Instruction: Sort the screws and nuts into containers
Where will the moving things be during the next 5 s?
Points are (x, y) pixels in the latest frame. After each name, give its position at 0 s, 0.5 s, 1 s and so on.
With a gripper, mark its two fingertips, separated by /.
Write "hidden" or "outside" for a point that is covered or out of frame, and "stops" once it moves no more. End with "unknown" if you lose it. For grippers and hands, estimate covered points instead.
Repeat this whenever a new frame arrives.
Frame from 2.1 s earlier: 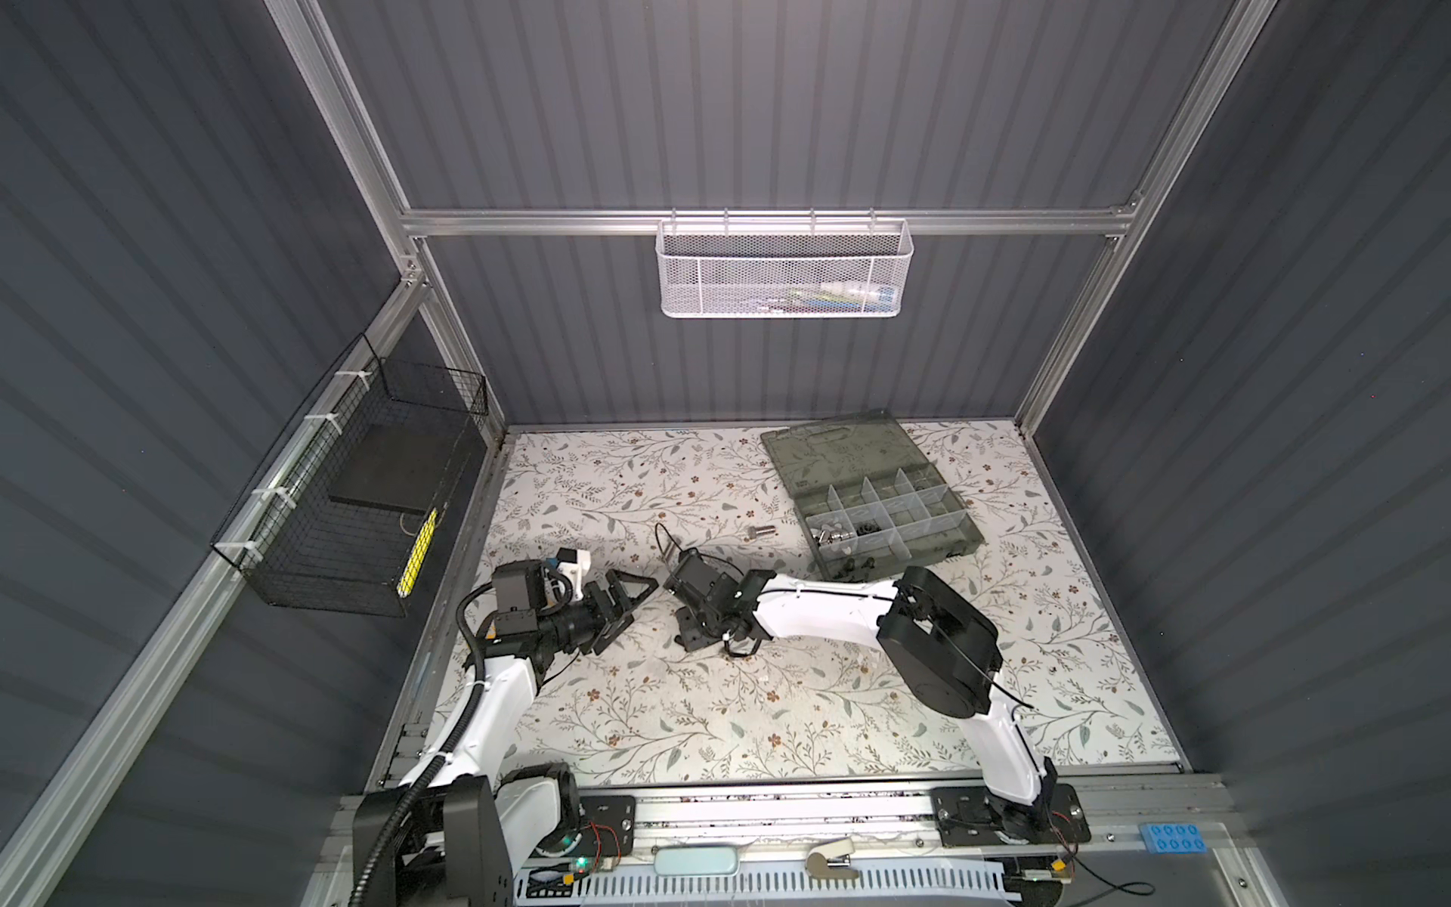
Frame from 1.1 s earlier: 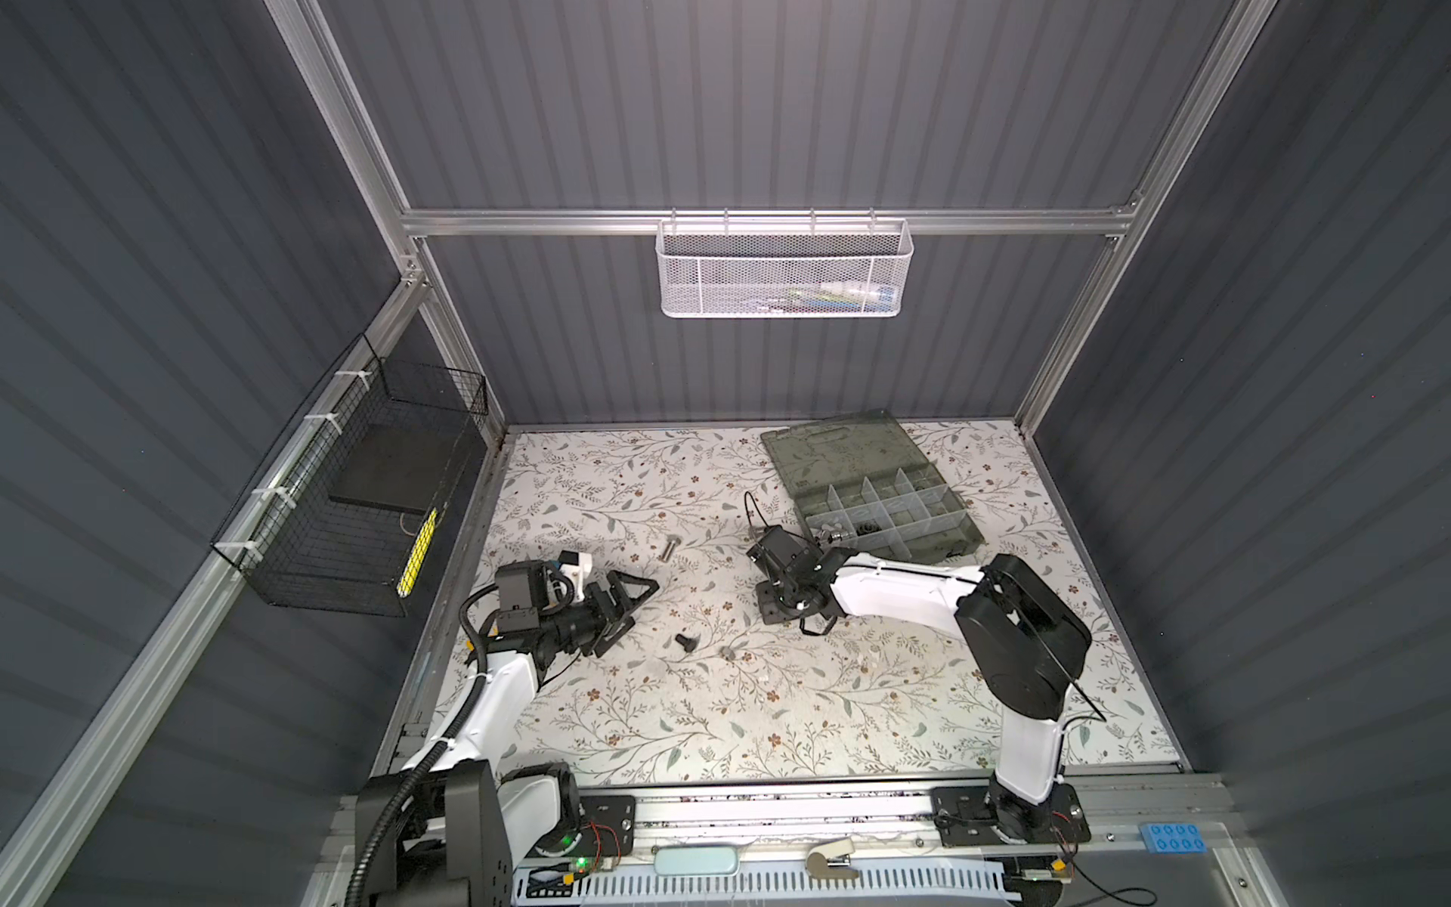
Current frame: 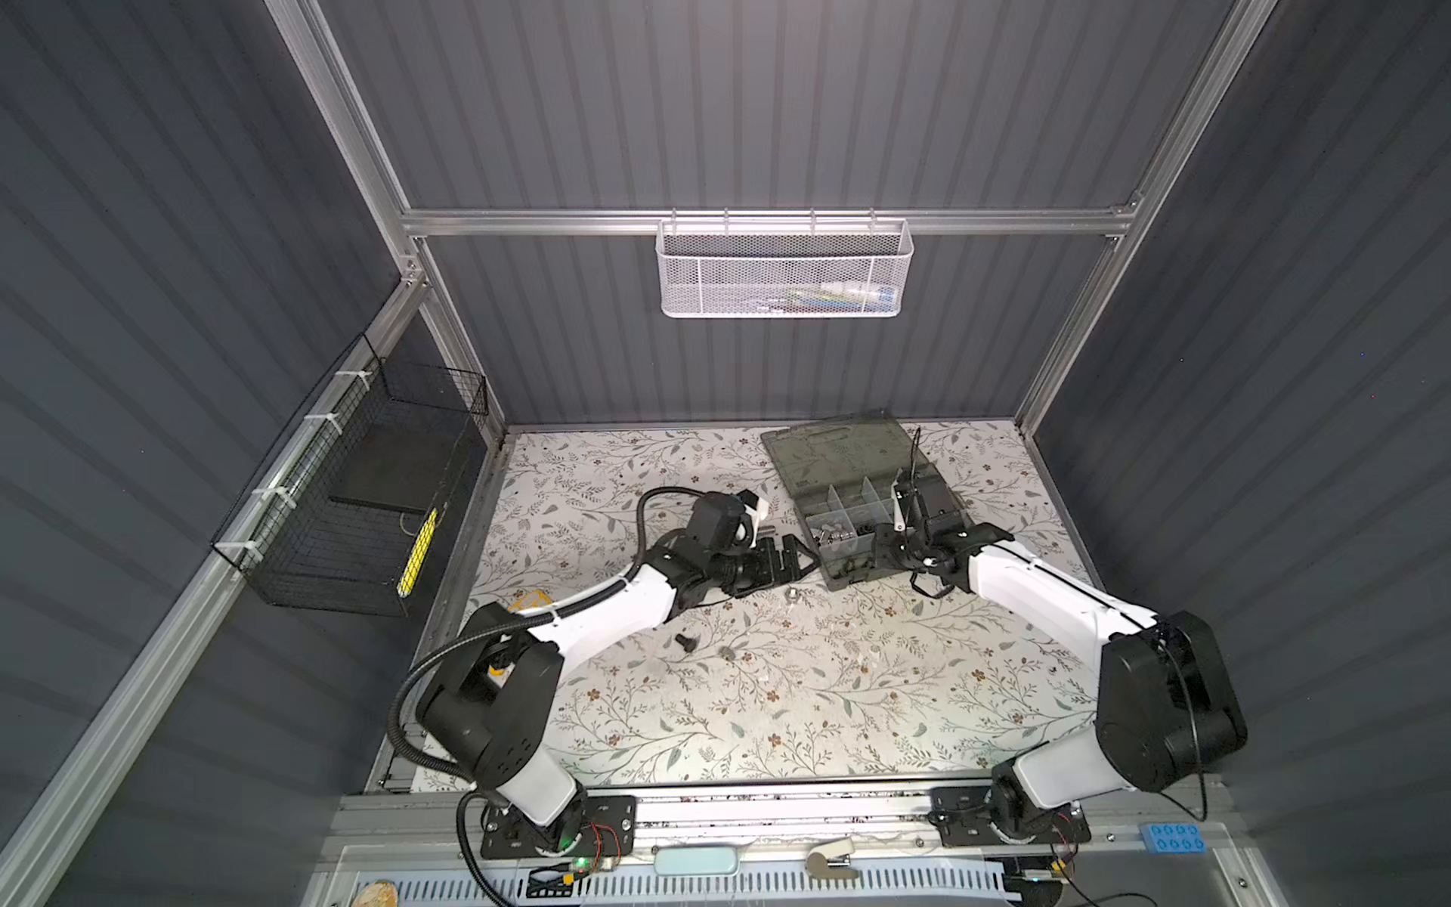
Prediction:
robot's left gripper: (777, 576)/(819, 562) (806, 579)/(851, 569) (803, 583)/(847, 572) (800, 585)/(845, 575) (784, 581)/(833, 574) (735, 588)/(784, 579) (690, 616)/(744, 611) (674, 627)/(725, 625) (666, 637)/(708, 634) (678, 636)/(706, 634) (681, 637)/(705, 635)
robot's right gripper: (872, 545)/(891, 547) (878, 545)/(896, 549) (872, 548)/(893, 552) (867, 546)/(892, 552) (865, 545)/(897, 553) (851, 544)/(899, 551) (796, 566)/(843, 549) (772, 587)/(815, 556) stops

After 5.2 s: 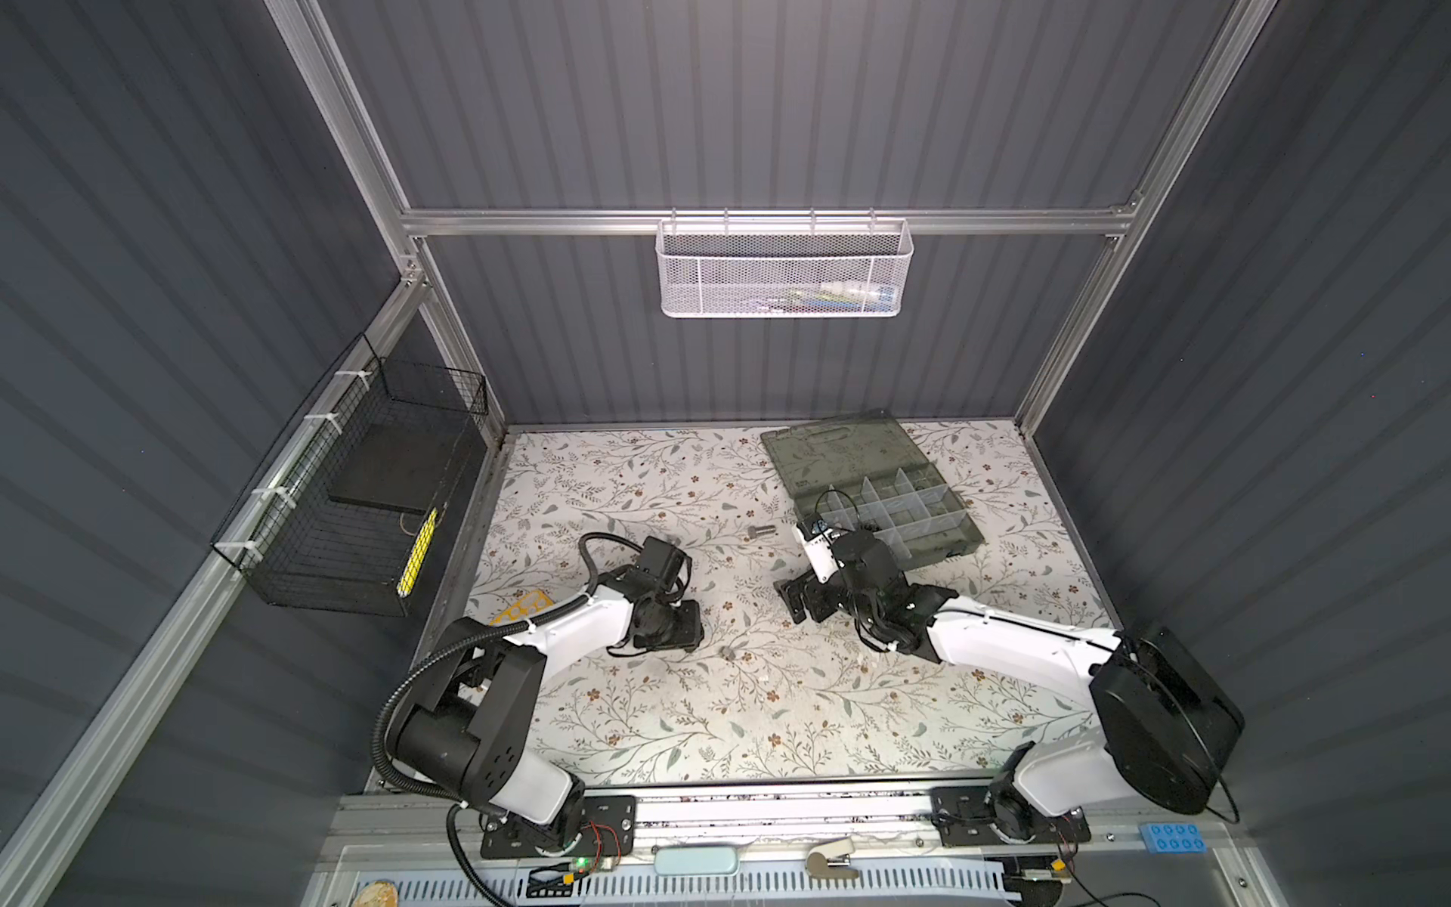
robot's left gripper: (679, 639)/(703, 637) (679, 640)/(694, 638) (682, 636)/(693, 634) (678, 639)/(686, 638) (676, 644)/(683, 643) (691, 624)/(698, 623) (731, 591)/(738, 591) (780, 551)/(787, 551) (838, 548)/(844, 549) (852, 544)/(858, 545) (846, 547)/(864, 549)
robot's right gripper: (775, 586)/(820, 556) (774, 585)/(820, 556) (775, 585)/(820, 556) (775, 585)/(820, 556) (775, 584)/(821, 556) (783, 571)/(830, 546) (806, 558)/(856, 539) (827, 550)/(880, 535) (861, 535)/(917, 531) stops

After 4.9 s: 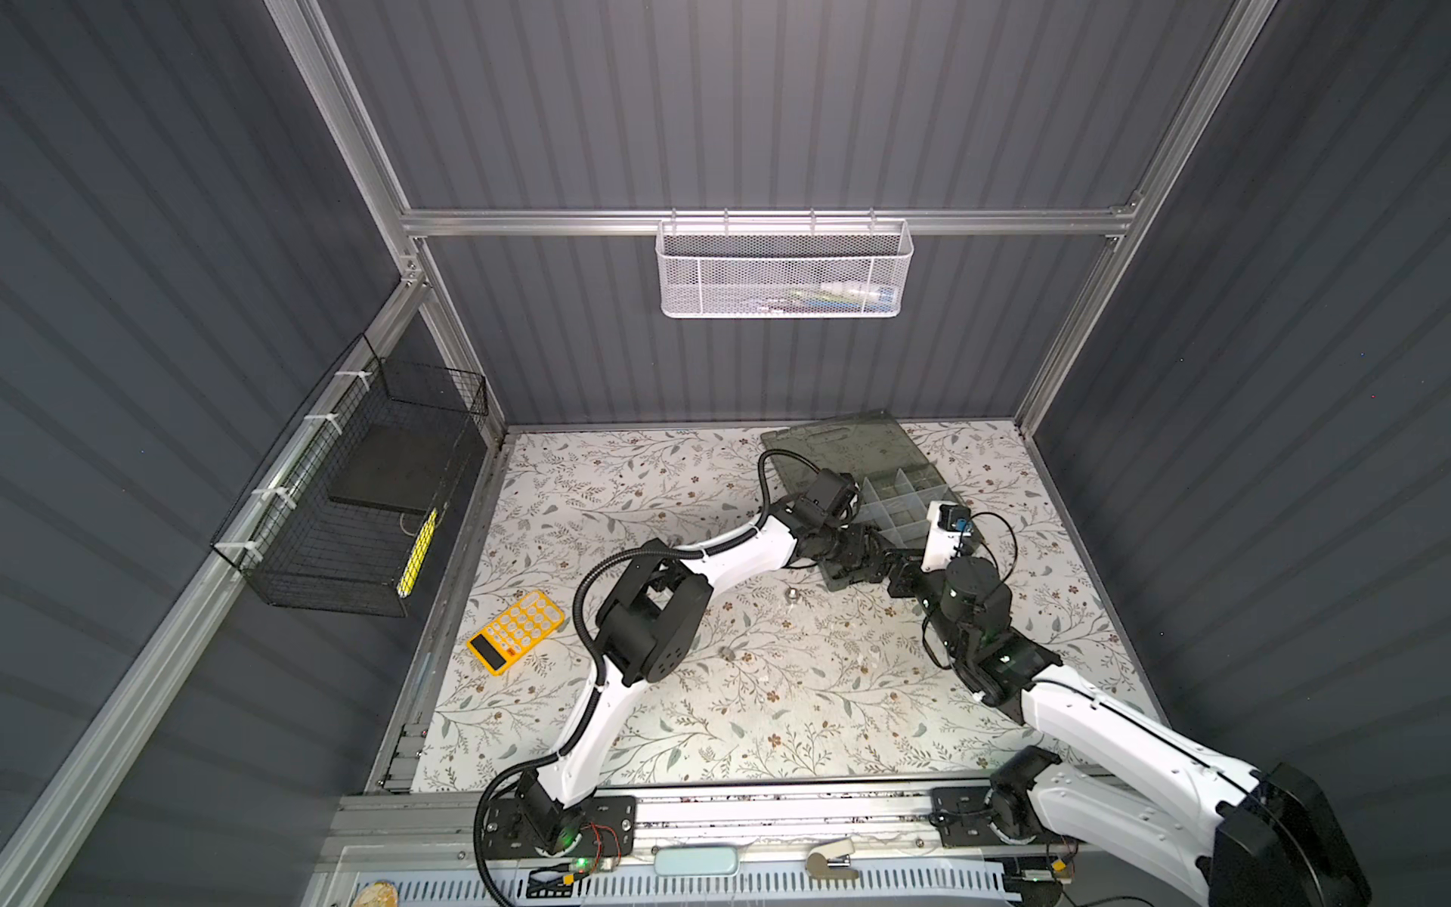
robot's left gripper: (848, 546)/(863, 548) (839, 543)/(869, 547) (801, 524)/(855, 531) (701, 549)/(754, 544) (666, 584)/(706, 564) (677, 588)/(714, 572) stops
robot's right gripper: (871, 532)/(927, 532) (874, 532)/(929, 534) (880, 530)/(934, 533) (821, 536)/(872, 531) (751, 539)/(800, 529) (740, 538)/(787, 532) (742, 535)/(781, 530) (744, 535)/(776, 531) (746, 538)/(771, 534) (748, 539)/(773, 536) (763, 510)/(789, 509)

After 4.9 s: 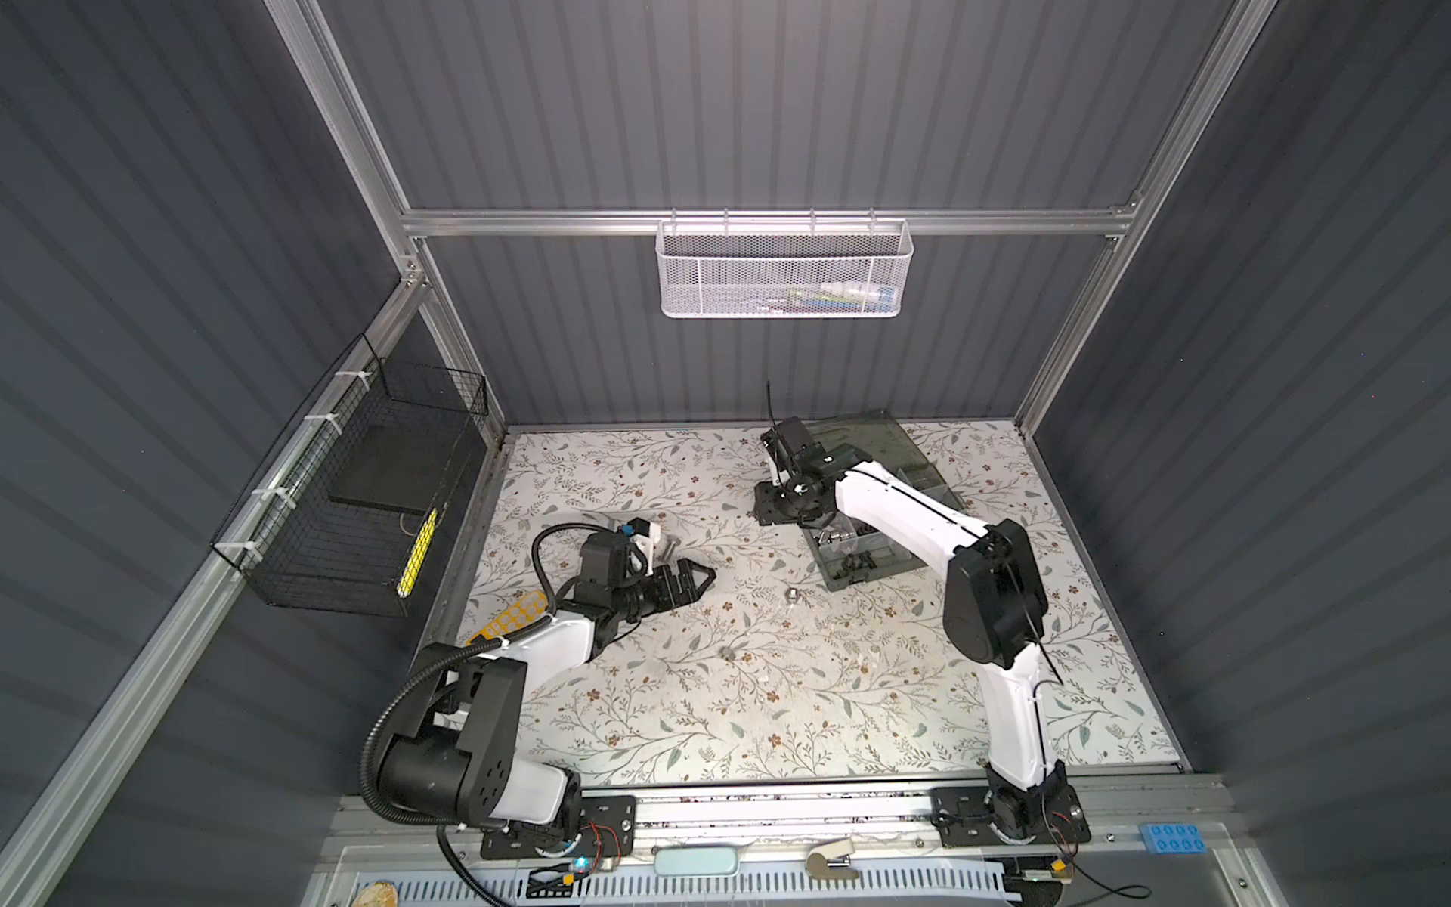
robot's left gripper: (678, 587)/(715, 575) (719, 558)/(763, 558) (772, 551)/(817, 560) (779, 553)/(822, 563) (776, 554)/(820, 566) (760, 548)/(805, 559) (669, 546)/(716, 536) (660, 546)/(696, 537) (667, 547)/(686, 543) (675, 550)/(690, 549) (684, 551)/(692, 551)
robot's right gripper: (755, 514)/(781, 512) (823, 508)/(850, 510) (892, 517)/(919, 525) (909, 535)/(935, 544) (905, 533)/(935, 544) (899, 526)/(940, 539) (840, 527)/(893, 530) (818, 540)/(871, 539) stops

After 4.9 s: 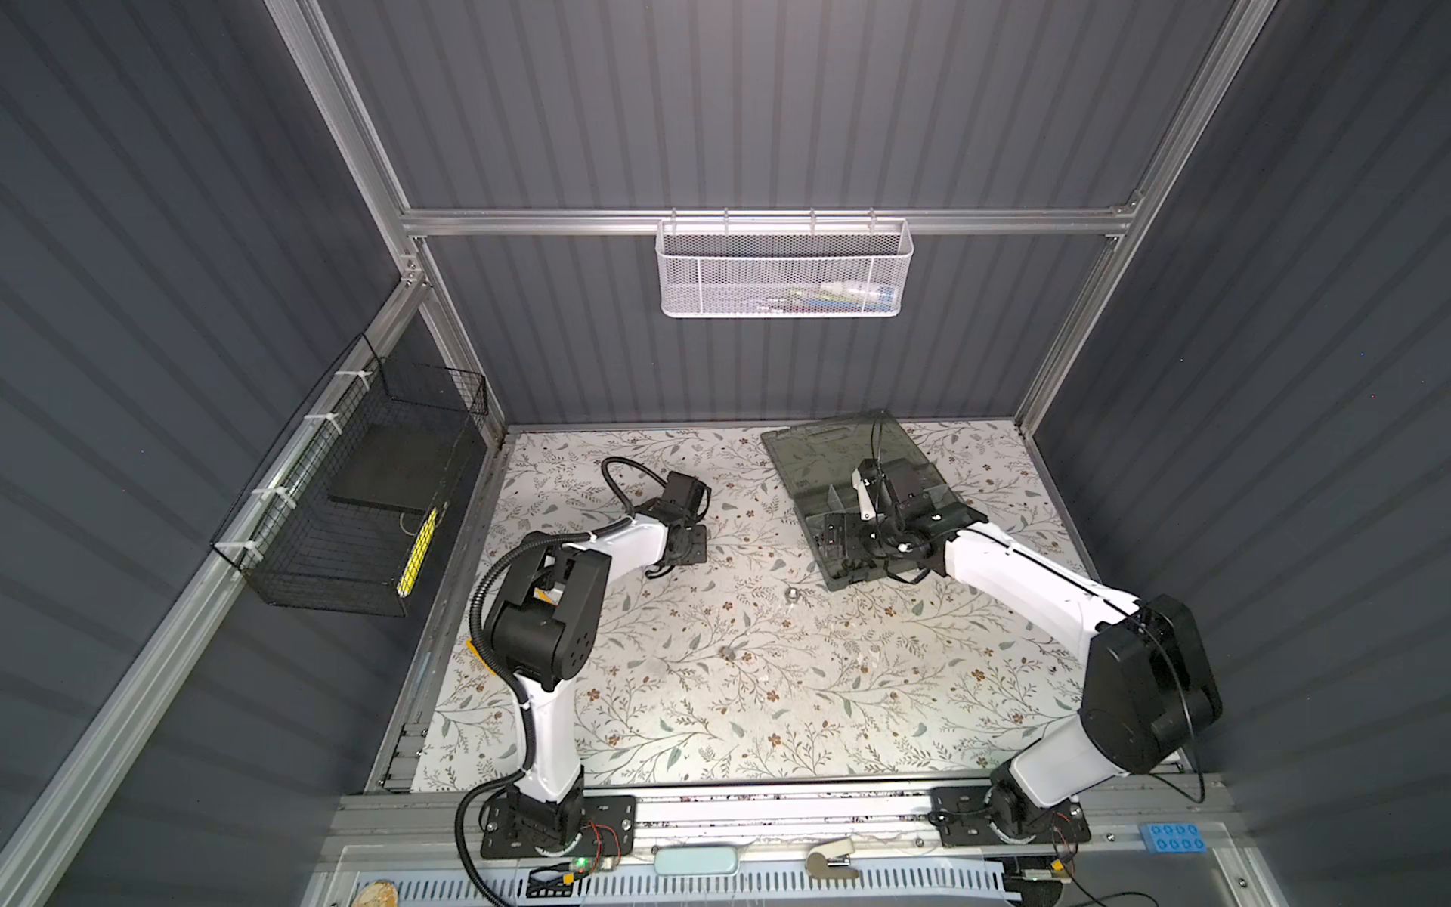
robot's left gripper: (681, 551)/(689, 551) (709, 561)/(716, 561) (784, 548)/(792, 549) (873, 529)/(880, 531) (910, 533)/(917, 534) (923, 538)/(930, 540) (917, 536)/(931, 539) (892, 518)/(919, 524) (798, 525)/(842, 530) (723, 590)/(770, 584) (696, 604)/(737, 584)
robot's right gripper: (820, 538)/(873, 538) (845, 538)/(897, 544) (897, 536)/(943, 558) (923, 530)/(962, 558) (948, 528)/(980, 561) (956, 530)/(986, 565) (957, 532)/(986, 566) (955, 534)/(984, 568) (902, 522)/(941, 543) (813, 572)/(858, 572) (767, 585)/(797, 580)

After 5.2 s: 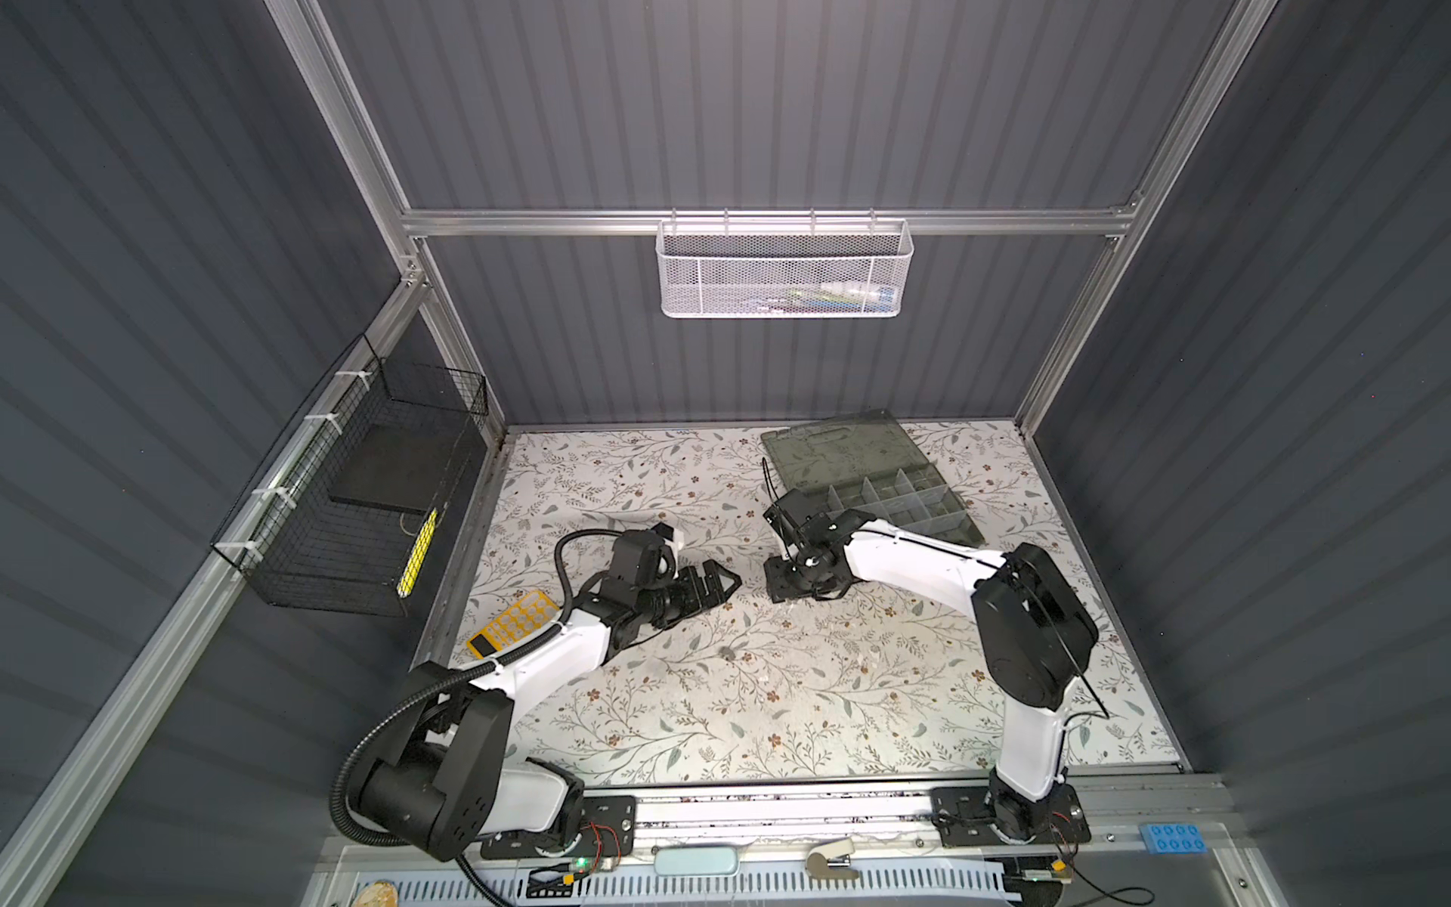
robot's left gripper: (701, 601)/(740, 581) (711, 602)/(749, 582) (714, 601)/(751, 581) (714, 598)/(751, 578) (725, 566)/(761, 546) (787, 541)/(824, 526) (797, 546)/(833, 532) (795, 551)/(832, 536) (776, 541)/(814, 526) (711, 563)/(744, 534) (673, 601)/(693, 558)
robot's right gripper: (767, 591)/(796, 587) (778, 596)/(807, 592) (781, 598)/(801, 595) (787, 597)/(800, 594) (817, 525)/(830, 525) (899, 488)/(913, 491) (897, 509)/(909, 512) (892, 510)/(913, 515) (859, 494)/(902, 500) (790, 557)/(831, 547) (736, 628)/(766, 609)

